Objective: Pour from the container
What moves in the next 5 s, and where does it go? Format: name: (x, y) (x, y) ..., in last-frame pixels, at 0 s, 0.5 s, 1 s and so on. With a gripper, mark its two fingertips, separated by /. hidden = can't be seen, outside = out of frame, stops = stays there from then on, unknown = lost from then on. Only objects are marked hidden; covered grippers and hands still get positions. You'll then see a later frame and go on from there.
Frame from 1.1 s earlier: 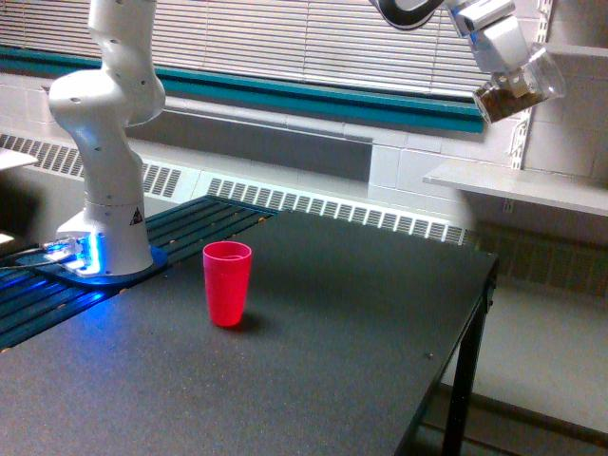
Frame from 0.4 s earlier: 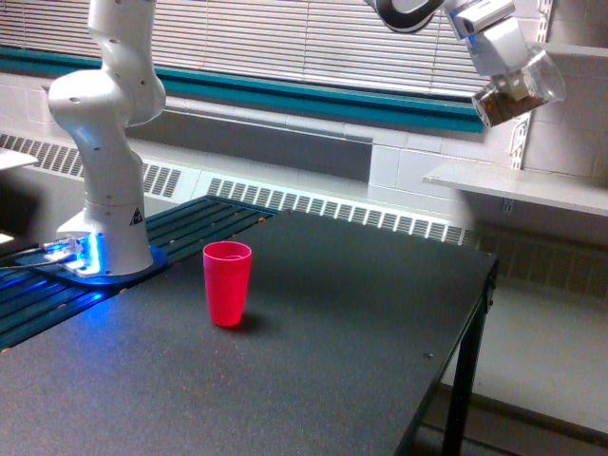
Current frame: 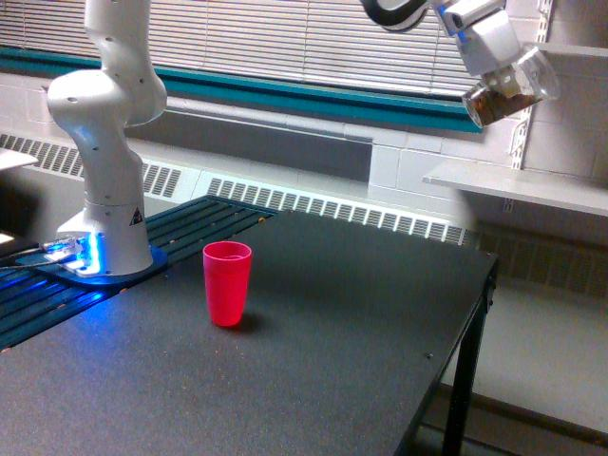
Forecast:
clear plastic cup: (512, 86) (482, 85) (449, 75) (435, 87) (407, 97) (356, 104) (290, 113) (230, 125) (210, 140) (193, 151) (181, 155)
brown almonds: (495, 105) (464, 105) (429, 96) (415, 108) (387, 118) (336, 125) (273, 132) (214, 143) (195, 157) (178, 167) (166, 169)
gripper: (513, 104)/(511, 104) (480, 106)/(479, 106) (446, 96)/(445, 97) (433, 101)/(432, 101) (414, 122)/(412, 122) (352, 127)/(351, 128) (285, 134)/(284, 134) (224, 143)/(225, 143) (205, 157)/(205, 158) (193, 169)/(193, 170) (178, 172)/(178, 172)

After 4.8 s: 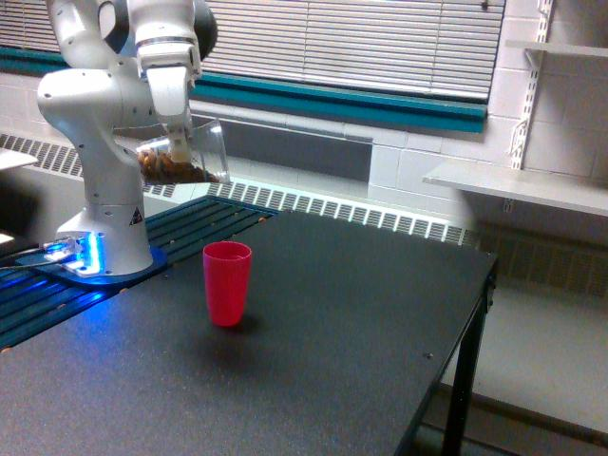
brown almonds: (168, 170) (162, 168) (163, 167) (172, 168) (166, 170) (175, 169) (178, 171) (178, 173) (179, 178) (180, 181) hidden

